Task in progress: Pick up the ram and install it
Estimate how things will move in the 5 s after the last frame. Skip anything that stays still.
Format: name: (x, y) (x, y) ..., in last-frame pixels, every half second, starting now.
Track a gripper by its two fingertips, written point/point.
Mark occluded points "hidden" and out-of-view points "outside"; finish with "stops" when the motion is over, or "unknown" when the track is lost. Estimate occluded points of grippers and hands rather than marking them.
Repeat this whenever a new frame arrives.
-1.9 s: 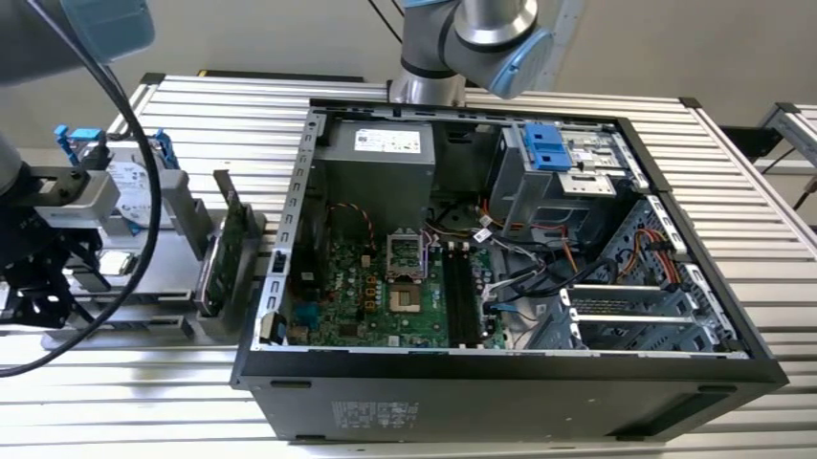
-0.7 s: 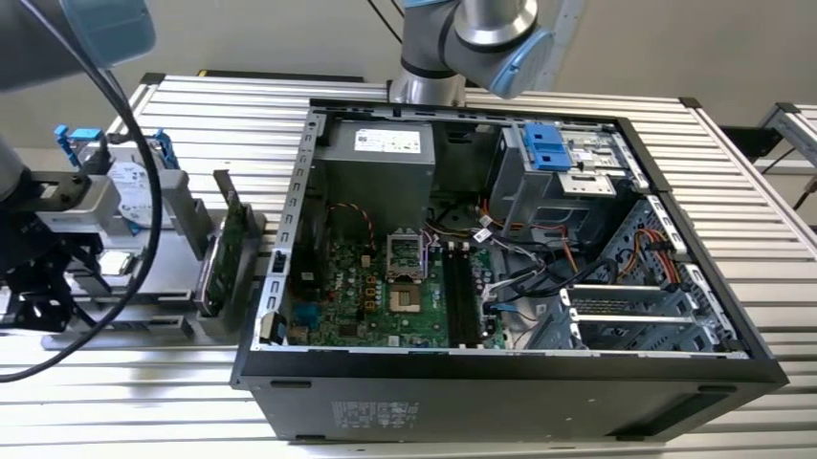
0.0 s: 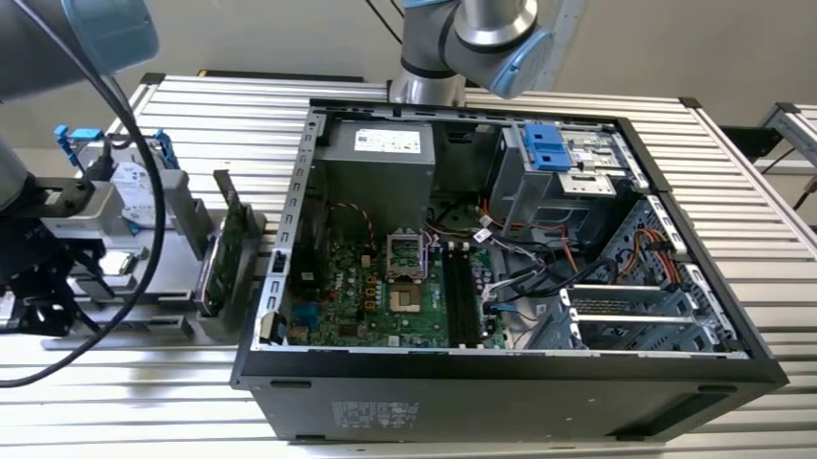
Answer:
gripper: (77, 350)/(108, 277) (81, 353)/(111, 280) (86, 356)/(115, 283) (90, 358)/(118, 286) (93, 358)/(121, 287) (97, 355)/(125, 284) stops

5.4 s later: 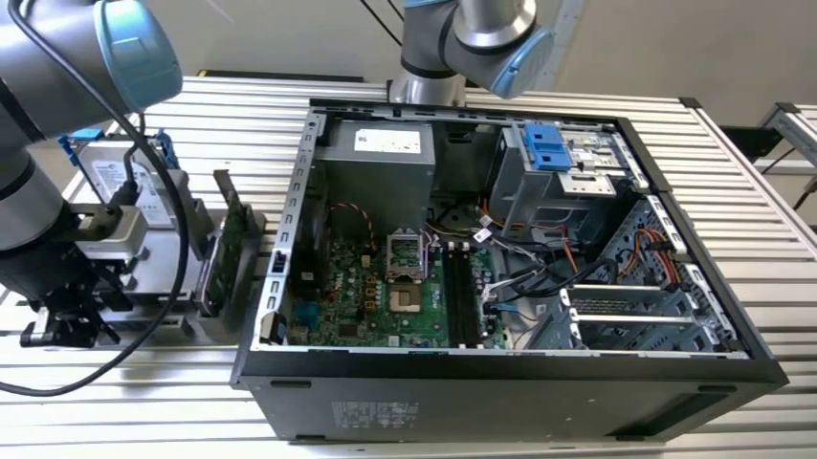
gripper: (100, 360)/(127, 290) (120, 329)/(120, 329) stops

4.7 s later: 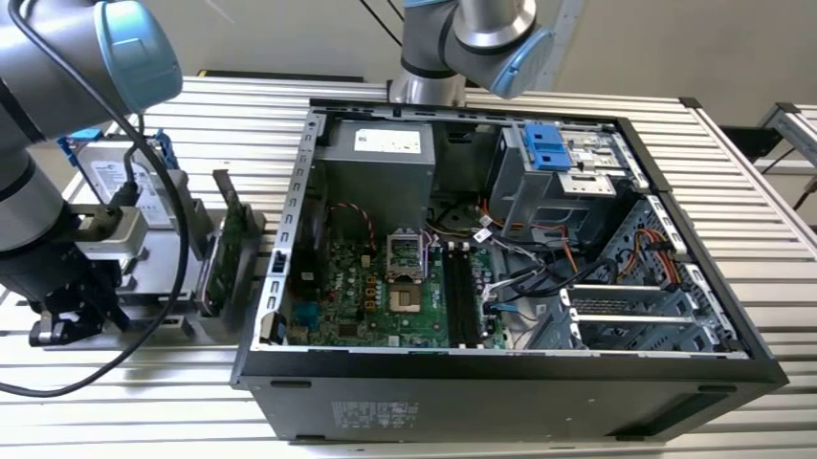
RAM stick: (116, 326) (116, 325) (115, 324) (114, 322) (112, 320) (111, 318) (109, 317) (107, 315) stops
gripper: (120, 330)/(120, 330) (119, 329)/(119, 329) (118, 327)/(118, 327) (117, 326)/(117, 326) (115, 325)/(115, 325) (114, 323)/(114, 323) (112, 321)/(112, 321) (110, 319)/(110, 319) stops

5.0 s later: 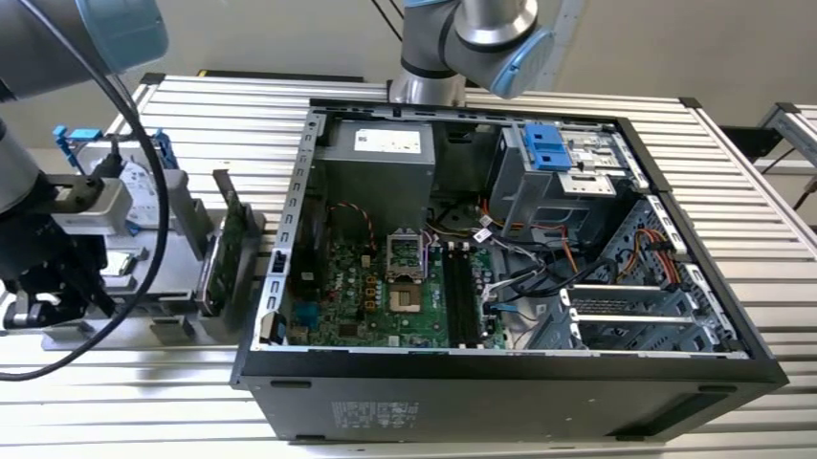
RAM stick: (103, 311) (103, 310) (101, 309) (100, 308) (99, 306) (98, 305) (97, 303) (96, 302) (95, 300) stops

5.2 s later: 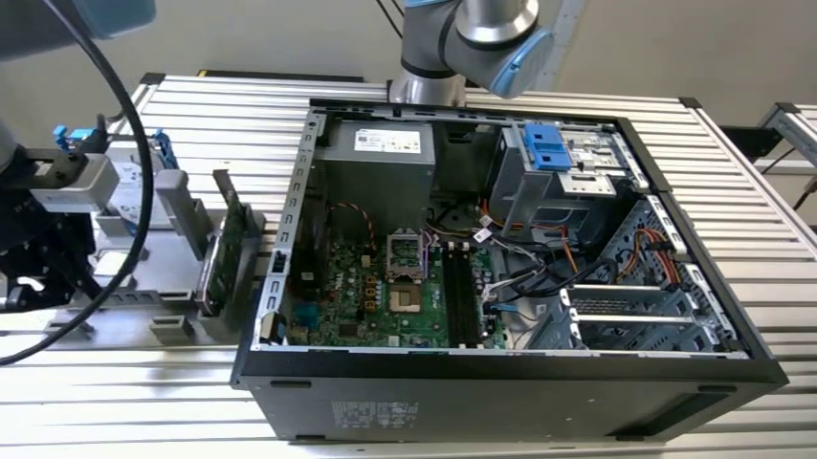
RAM stick: (91, 296) (89, 294) (87, 292) (85, 290) (83, 288) (82, 287) (80, 285) (79, 284) stops
gripper: (94, 303)/(94, 303) (93, 301)/(93, 301) (91, 300)/(91, 300) (90, 298)/(90, 298) (88, 296)/(88, 296) (86, 294)/(86, 294) (84, 292)/(84, 292) (82, 290)/(82, 290) (80, 288)/(80, 288) stops

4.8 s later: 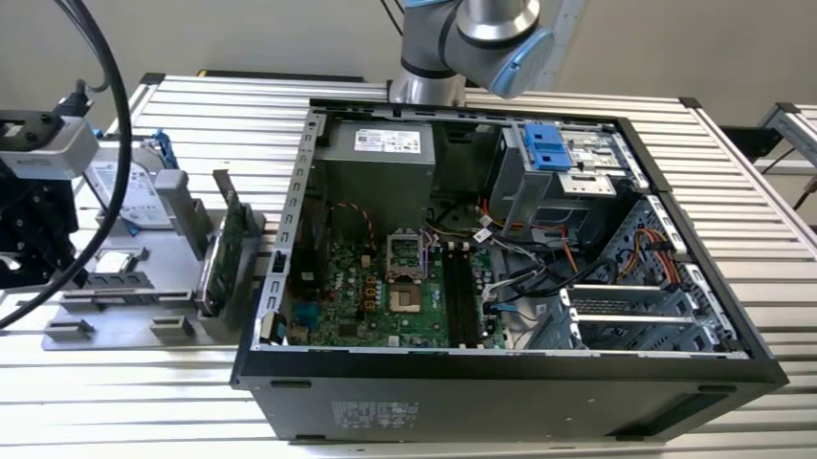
RAM stick: (75, 280) (74, 279) (72, 277) (71, 276) (70, 275) (69, 274) (67, 272) (65, 270) stops
gripper: (77, 285)/(77, 285) (76, 284)/(76, 284) (75, 283)/(75, 283) (74, 282)/(74, 282) (72, 280)/(72, 280) (70, 278)/(70, 278) (68, 276)/(68, 276) (66, 274)/(66, 274) stops

